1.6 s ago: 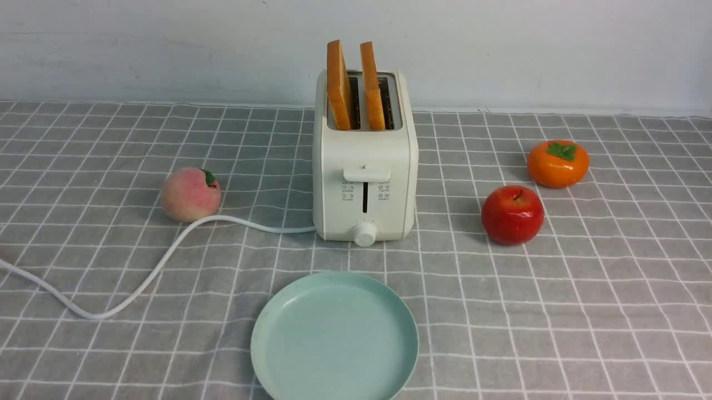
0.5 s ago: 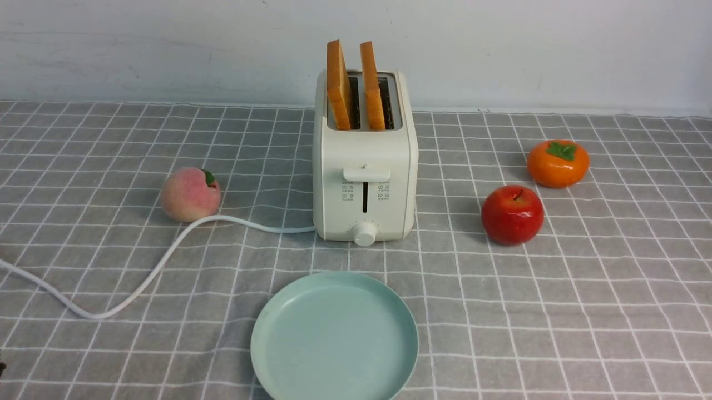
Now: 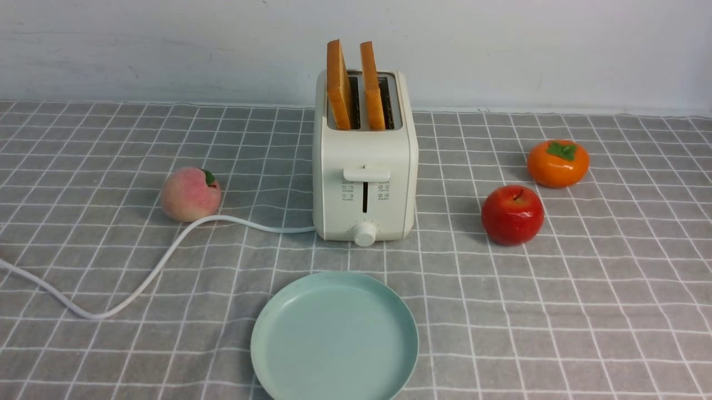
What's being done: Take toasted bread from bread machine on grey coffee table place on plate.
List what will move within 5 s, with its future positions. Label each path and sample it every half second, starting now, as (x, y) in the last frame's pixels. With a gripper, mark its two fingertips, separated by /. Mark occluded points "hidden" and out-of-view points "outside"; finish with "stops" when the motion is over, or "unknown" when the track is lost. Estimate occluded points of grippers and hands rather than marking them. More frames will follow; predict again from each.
toast slice: (339, 91) (339, 91) (339, 91) (339, 91) (339, 91) (338, 82) (319, 52) (324, 140) (358, 289) (358, 322) (342, 341)
robot's left gripper: outside (98, 241)/(98, 241) (227, 152)/(227, 152) (295, 58)/(316, 54) (308, 82)/(346, 71) (319, 99)/(346, 91) outside (283, 145)/(290, 143) (339, 276)/(344, 274) (314, 315)/(339, 309) (213, 281)/(228, 279)
robot's right gripper: outside outside outside outside outside outside outside outside outside (711, 326)/outside (685, 227)/(699, 231)

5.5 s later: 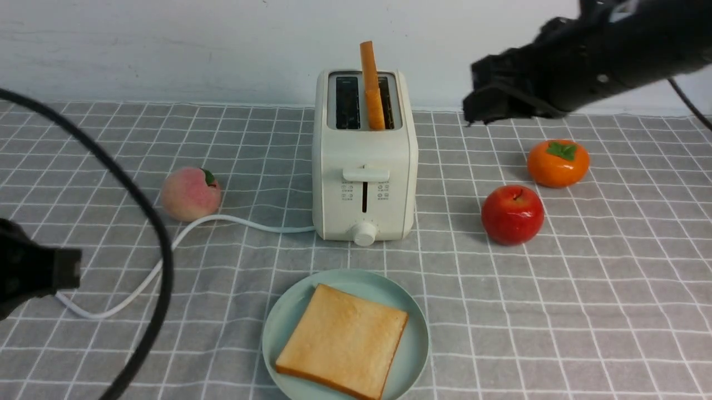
toast slice: (373, 91) (373, 91) (391, 24) (426, 64) (369, 217) (337, 307) (352, 327) (360, 333) stops
robot's left gripper: (62, 265)/(62, 265) outside outside outside (2, 347)/(2, 347) (6, 356)/(6, 356) (29, 369)/(29, 369) (86, 283)/(86, 283) (84, 249)/(84, 249) stops
robot's right gripper: (468, 111)/(484, 111) (355, 81)/(394, 75) (390, 25)/(400, 22) outside (375, 248)/(382, 247) (349, 292)/(358, 293) (386, 287)/(419, 284) (650, 129)/(659, 128) outside outside outside

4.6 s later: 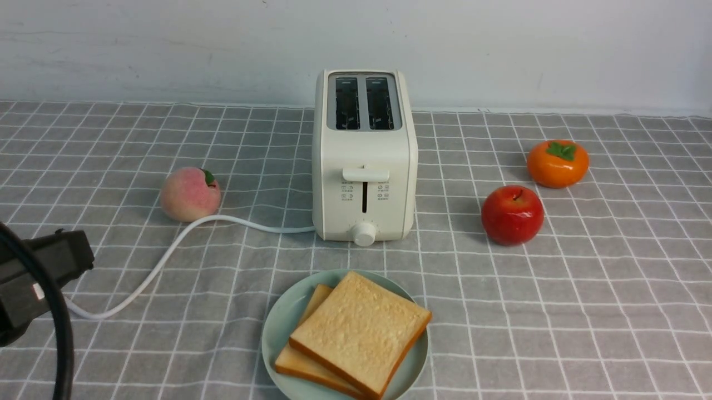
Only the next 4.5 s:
robot's left gripper: (84, 247)/(84, 247) (83, 247)/(83, 247) (66, 341)/(68, 341) outside outside stops

